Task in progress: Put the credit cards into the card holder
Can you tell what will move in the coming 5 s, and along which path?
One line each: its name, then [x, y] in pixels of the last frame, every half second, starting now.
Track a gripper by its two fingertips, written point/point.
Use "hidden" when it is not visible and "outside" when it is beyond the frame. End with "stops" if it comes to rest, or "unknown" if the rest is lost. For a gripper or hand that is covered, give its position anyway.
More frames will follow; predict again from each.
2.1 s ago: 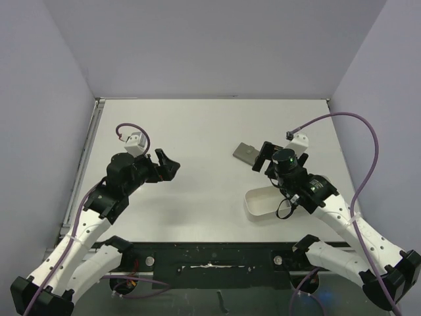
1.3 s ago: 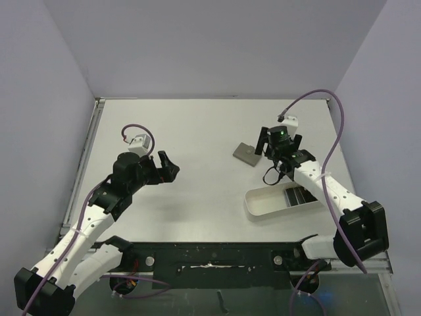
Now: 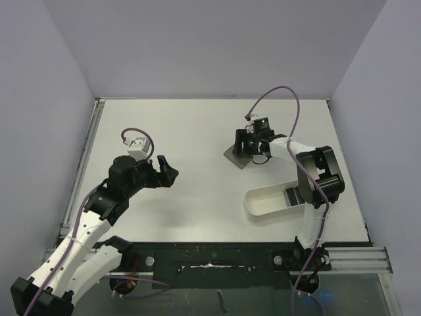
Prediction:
grey card holder with blue sleeves: [238, 156] [218, 164] [210, 168] [211, 168] [211, 171] [207, 176] [197, 183] [189, 186] [187, 187] [184, 189] [188, 189]
robot's left gripper: [157, 170]/[177, 172] [151, 175]/[172, 174] [138, 170]/[159, 167] [134, 169]/[155, 166] [135, 170]/[156, 166] [159, 184]/[173, 178] [171, 190]/[182, 183] [173, 192]/[183, 185] stops
robot's right gripper: [234, 152]/[245, 152] [210, 167]/[221, 165] [206, 165]/[217, 163] [206, 166]/[214, 164] [211, 165]/[211, 165] [212, 172]/[212, 172] [205, 177]/[205, 177] [194, 176]/[194, 176] [194, 178]/[194, 178] [192, 178]/[192, 178] [209, 181]/[209, 181]

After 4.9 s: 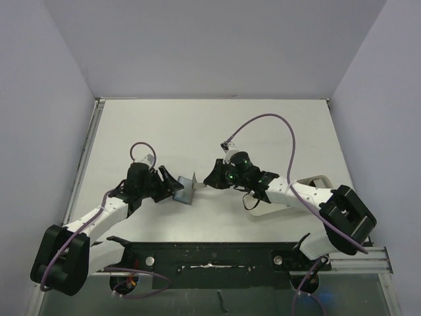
grey card holder with blue sleeves: [186, 190] [207, 188] [200, 189] [193, 190] [193, 190] [192, 190] [191, 196] [194, 198] stops
robot's left gripper: [174, 193]/[183, 187] [178, 192]/[186, 186] [178, 191]/[187, 184] [177, 195]/[186, 189] [182, 191]/[182, 191] [181, 189]/[181, 189] [181, 193]/[181, 193] [182, 194]/[182, 194] stops
robot's right gripper: [206, 181]/[206, 181] [218, 180]/[218, 180] [205, 178]/[205, 178] [204, 179]/[204, 179] [208, 180]/[208, 180] [205, 183]/[213, 183] [189, 188]/[197, 186] [194, 194]/[201, 193] [201, 196]/[205, 196] [193, 198]/[201, 196] [186, 199]/[196, 197]

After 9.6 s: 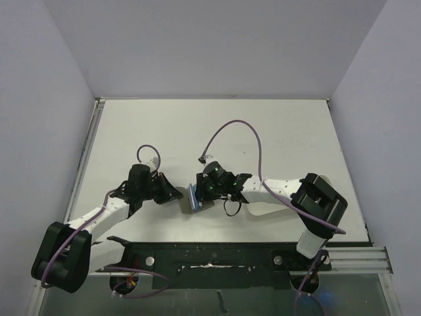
robot's right gripper: [195, 197]/[198, 197] [192, 196]/[197, 194] [194, 197]/[196, 196] [193, 199]/[193, 199] [194, 197]/[194, 197] [198, 196]/[204, 195] [187, 192]/[195, 190] [188, 203]/[196, 201] [191, 203]/[197, 202] [193, 203]/[198, 202] [200, 201]/[205, 200]

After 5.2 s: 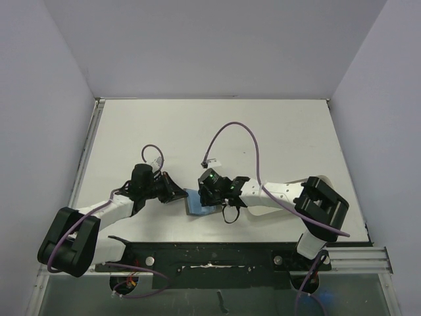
robot's left gripper: [188, 194]/[188, 194] [188, 195]/[188, 195] [188, 194]/[188, 194] [187, 193]/[187, 193] [185, 193]/[189, 190] [185, 195]/[188, 192] [185, 186]/[185, 186] [183, 188]/[183, 188] [183, 187]/[183, 187] [185, 191]/[185, 191] [186, 192]/[186, 192]
robot's right gripper: [202, 200]/[208, 199] [214, 197]/[220, 196] [207, 190]/[213, 189] [201, 196]/[209, 194] [198, 199]/[206, 197] [198, 198]/[205, 197] [201, 200]/[209, 198] [207, 184]/[216, 182] [253, 169]/[264, 169] [300, 169]/[314, 171] [288, 175]/[301, 170]

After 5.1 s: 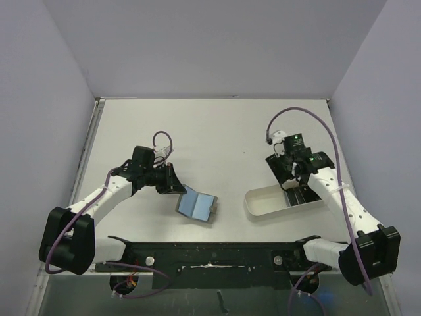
white oblong tray: [290, 197] [290, 197] [290, 197] [288, 194] [285, 193] [280, 191] [278, 190] [278, 190] [278, 190] [278, 190] [274, 186]
stack of dark credit cards: [303, 194] [303, 194] [303, 194] [301, 192] [299, 191] [293, 190] [293, 189] [293, 189] [293, 189] [293, 189] [290, 185]
robot's right gripper: [281, 176]/[294, 169] [267, 184]/[275, 173] [260, 190]/[264, 179] [257, 188]/[257, 184] [248, 181]/[248, 179] [239, 181]/[239, 179] [235, 181]/[235, 170] [239, 159]/[251, 154] [283, 166]/[296, 175] [285, 171]/[292, 181] [280, 171]/[283, 174]

